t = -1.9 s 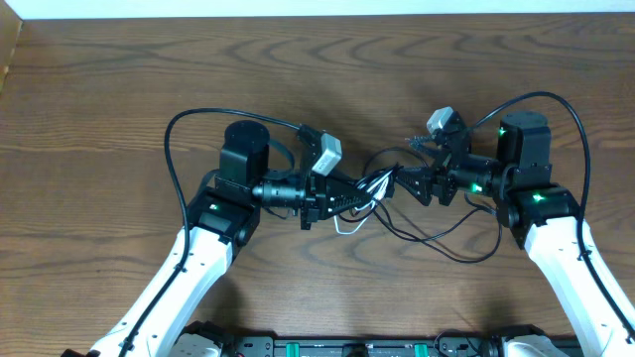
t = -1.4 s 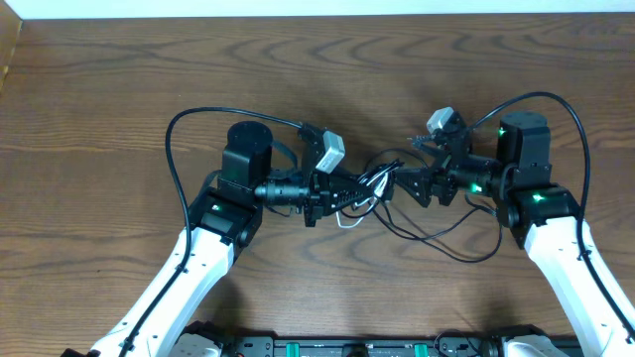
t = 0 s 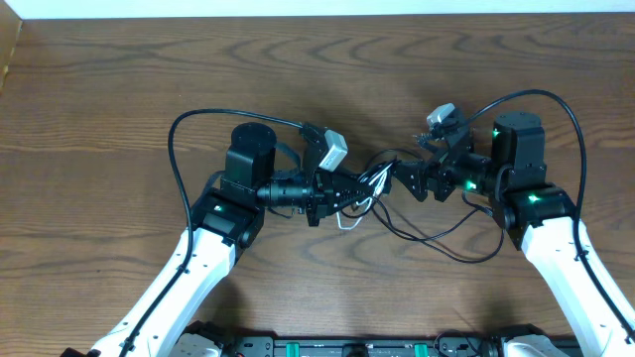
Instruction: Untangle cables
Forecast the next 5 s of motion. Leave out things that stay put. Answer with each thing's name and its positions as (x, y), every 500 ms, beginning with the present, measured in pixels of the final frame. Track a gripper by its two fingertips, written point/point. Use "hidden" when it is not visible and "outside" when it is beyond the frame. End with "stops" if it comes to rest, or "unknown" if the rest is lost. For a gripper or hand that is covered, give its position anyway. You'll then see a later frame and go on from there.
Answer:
white cable: (367, 191) (368, 190) (372, 192) (370, 190) (368, 188) (369, 189) (376, 188) stops
robot's left gripper: (373, 187)/(374, 189) (375, 186)/(376, 188) (381, 187)/(382, 189) (368, 175)/(369, 177) (374, 186)/(374, 188) (374, 187)/(375, 189) (383, 197)/(384, 199) (389, 200)/(389, 203) (388, 199)/(389, 201) (387, 195)/(388, 197) (369, 170)/(380, 199)
robot's right gripper: (390, 166)/(415, 142) (389, 166)/(414, 140) (386, 167)/(411, 141) (390, 167)/(416, 143) (390, 167)/(418, 142) (385, 176)/(409, 144) (379, 176)/(401, 142) (379, 174)/(396, 146) (379, 167)/(391, 145) (383, 159)/(383, 159) (384, 159)/(384, 159)

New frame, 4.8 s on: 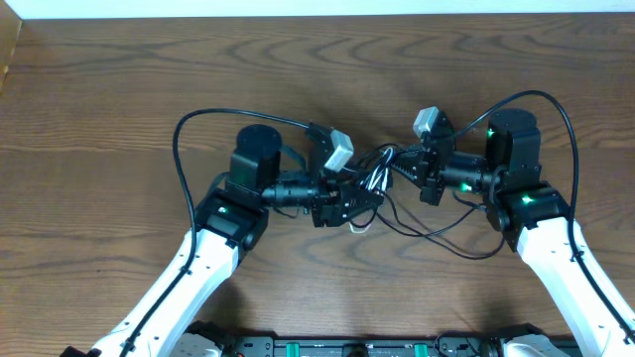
black cable: (415, 197) (415, 197) (416, 197) (417, 197) (418, 198) (418, 198) (415, 195) (409, 190) (397, 182) (382, 177) (387, 184)
white cable: (374, 182) (377, 183) (380, 183) (384, 182) (387, 182) (385, 183) (382, 180) (379, 174) (366, 164) (345, 157) (350, 165)
robot's left gripper: (376, 178)/(384, 200) (363, 163)/(375, 194) (345, 149)/(361, 181) (353, 169)/(369, 195) (361, 165)/(382, 193) (370, 167)/(375, 173) (364, 160)/(366, 161) (354, 151)/(356, 152) (333, 142)/(334, 142) (314, 133)/(316, 132) (362, 150)/(363, 151)
robot's right gripper: (384, 158)/(384, 158) (393, 161)/(393, 161) (399, 163)/(399, 163) (406, 158)/(406, 158) (408, 161)/(408, 161) (406, 164)/(406, 164) (408, 164)/(408, 164) (413, 163)/(413, 163) (419, 164)/(419, 164) (413, 171)/(422, 165) (401, 161)/(431, 143)

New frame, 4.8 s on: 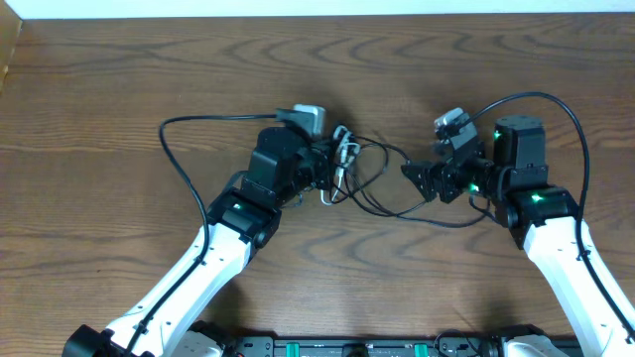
black cable: (381, 181) (396, 188) (402, 191) (404, 191) (409, 187) (415, 182) (407, 176) (399, 170) (377, 169) stops
white cable: (340, 161) (364, 172) (376, 171) (381, 166) (390, 164) (403, 168) (396, 167) (389, 166) (362, 164) (362, 164) (362, 173)
robot's left gripper: (338, 143)/(340, 143) (371, 160)/(372, 161) (381, 169)/(382, 171) (398, 188)/(399, 189) (403, 165)/(404, 167) (404, 174)/(404, 176) (368, 143)/(369, 144) (361, 144)/(362, 145) (350, 138)/(351, 139) (351, 140)/(352, 140) (355, 151)/(356, 152)
robot's right gripper: (402, 166)/(431, 147) (394, 159)/(423, 140) (389, 157)/(418, 138) (389, 154)/(420, 136) (383, 161)/(409, 136) (394, 160)/(424, 147) (411, 161)/(444, 153) (432, 158)/(467, 161) (446, 152)/(483, 160) (389, 207)/(406, 175) (379, 217)/(380, 172)

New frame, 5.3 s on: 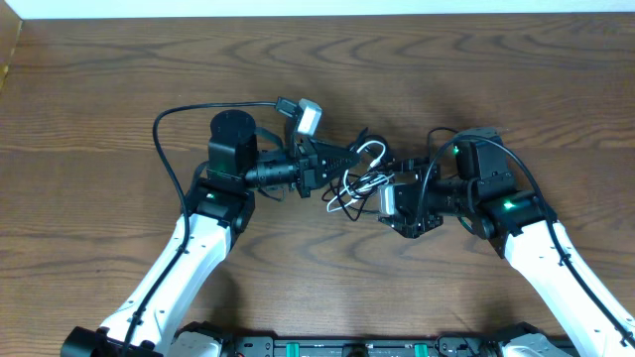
black cable: (375, 174) (381, 178) (383, 178) (380, 171) (376, 162) (335, 157) (315, 155) (341, 165) (369, 181) stops
white cable: (361, 178) (366, 186) (366, 191) (377, 174) (391, 150) (330, 141) (289, 136) (318, 141) (353, 151) (354, 154) (353, 158)
robot's left gripper: (358, 157)/(359, 158) (375, 169)/(376, 170) (375, 168)/(376, 169) (319, 126)/(320, 127) (289, 128)/(291, 128) (251, 118)/(252, 118) (274, 101)/(274, 102) (336, 135)/(336, 137) (363, 147)/(363, 149) (368, 150)/(368, 152) (368, 150)/(368, 152)
robot's right gripper: (379, 217)/(376, 173) (375, 214)/(371, 178) (377, 193)/(377, 193) (399, 157)/(399, 157) (476, 135)/(476, 135) (509, 166)/(544, 167) (424, 162)/(460, 147) (374, 186)/(387, 148) (364, 178)/(368, 164) (349, 166)/(353, 162) (352, 158)/(352, 158)

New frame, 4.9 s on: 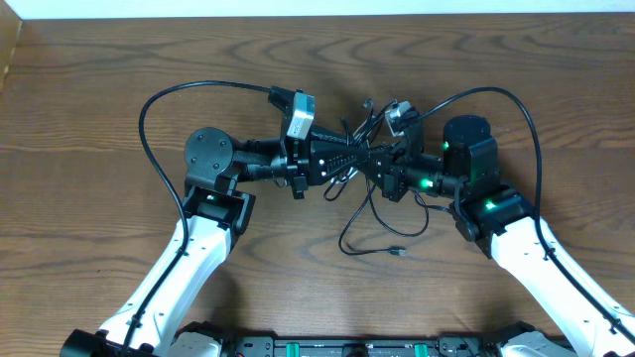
black cable: (370, 181) (356, 179) (349, 177) (348, 175) (338, 175) (349, 177) (364, 180) (374, 182) (372, 184) (375, 187) (359, 181)
white cable: (353, 157) (354, 165) (360, 172) (370, 177) (350, 177) (332, 166) (342, 176) (356, 184) (346, 190) (346, 197) (360, 192)
robot's left gripper: (368, 150)/(368, 152) (351, 138)/(352, 139) (282, 112)/(283, 113) (272, 111)/(273, 111) (274, 111)/(274, 112) (321, 116)/(322, 117) (359, 131)/(359, 132) (364, 126)/(364, 127) (366, 127)/(367, 128) (381, 135)/(381, 136) (364, 123)/(364, 125)
robot's right gripper: (352, 158)/(352, 158) (369, 166)/(369, 166) (452, 182)/(452, 182) (486, 198)/(486, 198) (447, 173)/(485, 179) (384, 188)/(403, 161) (380, 177)/(411, 158) (376, 170)/(409, 160) (363, 169)/(395, 157) (353, 170)/(385, 161) (408, 201)/(453, 205)

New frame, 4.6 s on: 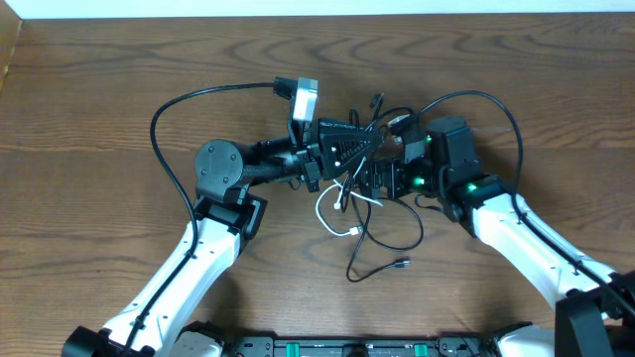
black cable: (375, 188) (356, 180) (340, 173) (341, 179) (342, 186) (346, 191) (354, 196) (362, 189) (359, 185) (353, 181) (347, 177)
white cable: (344, 198) (363, 191) (376, 185) (351, 187) (326, 189) (319, 191) (327, 194) (341, 184) (339, 181) (331, 183) (323, 186)
robot's left gripper: (381, 135)/(381, 136) (356, 119)/(356, 120) (292, 93)/(292, 94) (292, 96)/(292, 97) (298, 102)/(298, 103) (344, 127)/(344, 129) (353, 134)/(354, 136) (351, 123)/(352, 124) (344, 104)/(345, 105) (339, 90)/(339, 91) (347, 92)/(347, 93)
robot's right gripper: (350, 173)/(383, 163) (425, 204)/(471, 211) (485, 200)/(530, 223) (447, 156)/(483, 172) (394, 149)/(412, 138) (351, 159)/(377, 154) (334, 165)/(361, 161) (352, 154)/(378, 151) (365, 148)/(388, 136) (365, 152)/(391, 135) (338, 150)/(362, 128)

